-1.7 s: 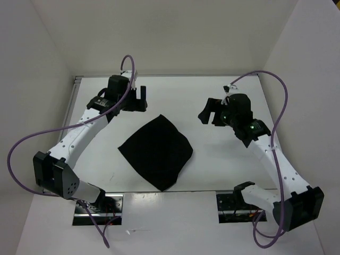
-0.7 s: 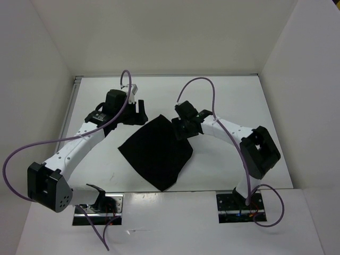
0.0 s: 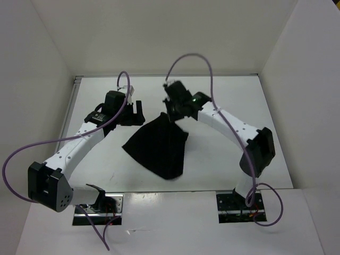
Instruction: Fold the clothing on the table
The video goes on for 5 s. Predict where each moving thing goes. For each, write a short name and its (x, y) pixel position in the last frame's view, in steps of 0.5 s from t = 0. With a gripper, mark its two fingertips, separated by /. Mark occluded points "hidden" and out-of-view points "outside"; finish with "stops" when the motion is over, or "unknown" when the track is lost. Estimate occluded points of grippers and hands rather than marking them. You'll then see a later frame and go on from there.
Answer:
black skirt: (159, 146) (159, 135) (163, 126) (173, 129) (174, 130) (174, 128) (172, 127) (170, 125) (169, 124) (169, 123) (168, 117)
robot's left gripper: (129, 119)/(144, 119) (127, 119)/(142, 119) (124, 119)/(139, 118) (126, 122)/(139, 122) (150, 140)/(154, 140) (148, 135)/(148, 135) (140, 123)/(140, 123) (138, 124)/(138, 124) (139, 124)/(139, 124) (137, 124)/(137, 124) (135, 112)/(142, 109)
robot's right gripper: (171, 118)/(171, 118) (173, 84)/(173, 84) (182, 80)/(182, 80) (187, 107)/(200, 107) (199, 116)/(209, 116) (199, 121)/(209, 120) (193, 125)/(198, 124) (191, 128)/(194, 128) (193, 128)/(199, 127) (193, 128)/(193, 128) (186, 96)/(186, 96)

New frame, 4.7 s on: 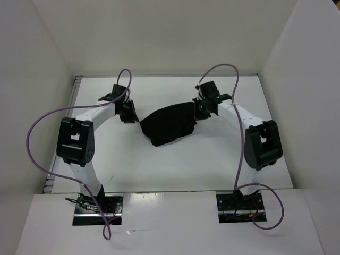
black skirt: (169, 123) (168, 113) (167, 103) (177, 116) (181, 118) (184, 121) (182, 115) (174, 105) (175, 115) (176, 125) (179, 129)
robot's left gripper: (135, 122)/(138, 121) (135, 116)/(142, 113) (125, 118)/(133, 114) (126, 121)/(135, 117) (153, 129)/(156, 128) (164, 130)/(169, 128) (169, 127)/(169, 127) (153, 84)/(153, 84) (147, 101)/(147, 101) (149, 98)/(153, 94) (150, 101)/(155, 97)
robot's right gripper: (193, 119)/(193, 119) (179, 99)/(179, 99) (172, 84)/(172, 84) (202, 130)/(202, 130) (209, 141)/(209, 141) (209, 141)/(209, 141) (209, 135)/(209, 135) (207, 95)/(207, 95) (210, 102)/(210, 102) (198, 94)/(205, 96) (200, 99)/(210, 102)

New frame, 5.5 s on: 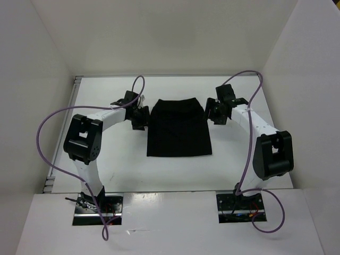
black skirt: (179, 129) (180, 130) (180, 131) (178, 103) (176, 94) (174, 93) (176, 99) (171, 144) (171, 148) stops
robot's left gripper: (145, 129)/(153, 127) (154, 139)/(154, 139) (153, 141)/(153, 141) (156, 115)/(156, 115) (147, 85)/(147, 85) (148, 67)/(148, 67) (145, 85)/(145, 85) (136, 148)/(143, 144) (138, 117)/(144, 116) (140, 119)/(146, 117) (146, 121)/(150, 120)
robot's right gripper: (203, 120)/(214, 123) (205, 127)/(214, 130) (206, 137)/(211, 138) (203, 116)/(203, 116) (210, 83)/(210, 83) (209, 79)/(209, 79) (210, 87)/(210, 87) (202, 137)/(211, 139) (197, 117)/(205, 118) (196, 113)/(205, 114) (196, 114)/(205, 114)

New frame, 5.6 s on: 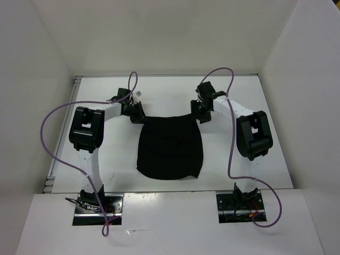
black skirt: (171, 148) (171, 148) (171, 145) (173, 126) (175, 99) (170, 108) (167, 119) (168, 125) (169, 129) (171, 133) (171, 133)
robot's left gripper: (149, 122)/(149, 122) (148, 123)/(148, 123) (148, 123)/(148, 123) (146, 94)/(146, 94) (146, 76)/(146, 76) (141, 75)/(141, 75) (151, 92)/(151, 92) (150, 97)/(150, 97) (148, 113)/(148, 113) (141, 125)/(146, 122) (147, 105)/(147, 105)
robot's right gripper: (192, 122)/(200, 123) (193, 121)/(198, 122) (190, 122)/(190, 122) (199, 89)/(199, 89) (203, 80)/(203, 80) (205, 84)/(205, 84) (198, 100)/(198, 100) (196, 104)/(196, 104) (189, 127)/(189, 127) (189, 144)/(194, 144) (186, 126)/(186, 126)

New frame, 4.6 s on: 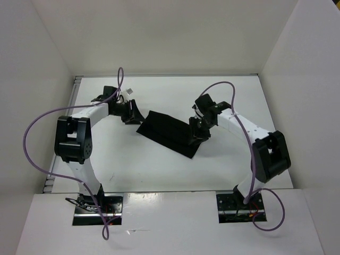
black skirt: (171, 133) (171, 133) (171, 133) (171, 133) (171, 133) (171, 133) (171, 133) (169, 138) stops
robot's left gripper: (141, 123)/(145, 121) (148, 102)/(148, 102) (158, 106)/(158, 106) (155, 106)/(155, 106) (154, 108)/(154, 107) (154, 109)/(154, 109) (154, 109)/(154, 108) (150, 107)/(151, 107) (149, 112)/(151, 110) (144, 130)/(147, 128) (142, 131)/(146, 129)
robot's right gripper: (189, 143)/(194, 143) (184, 126)/(184, 126) (179, 130)/(179, 130) (170, 139)/(170, 139) (169, 127)/(173, 127) (171, 132)/(173, 132) (173, 133)/(173, 133) (163, 150)/(167, 148) (171, 132)/(177, 130) (178, 132)/(180, 132) (168, 156)/(168, 156)

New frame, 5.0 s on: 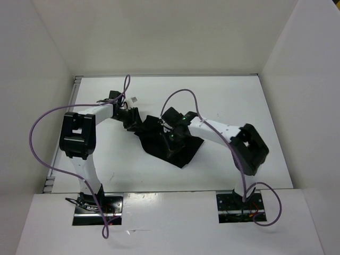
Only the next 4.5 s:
black skirt: (168, 140) (168, 140) (168, 140) (168, 140) (168, 140) (168, 141) (168, 141) (168, 141) (175, 113) (179, 100)
robot's left gripper: (142, 131)/(146, 129) (141, 123)/(145, 121) (143, 114)/(147, 112) (144, 116)/(148, 114) (148, 119)/(150, 118) (149, 123)/(149, 123) (150, 123)/(150, 123) (150, 123)/(150, 123) (150, 111)/(150, 111) (144, 81)/(144, 81)
robot's right gripper: (168, 156)/(168, 156) (186, 135)/(192, 136) (196, 139)/(202, 141) (199, 139)/(206, 141) (199, 139)/(206, 142) (199, 140)/(206, 142) (200, 142)/(204, 144) (199, 143)/(201, 144) (201, 123)/(201, 123) (221, 92)/(221, 92)

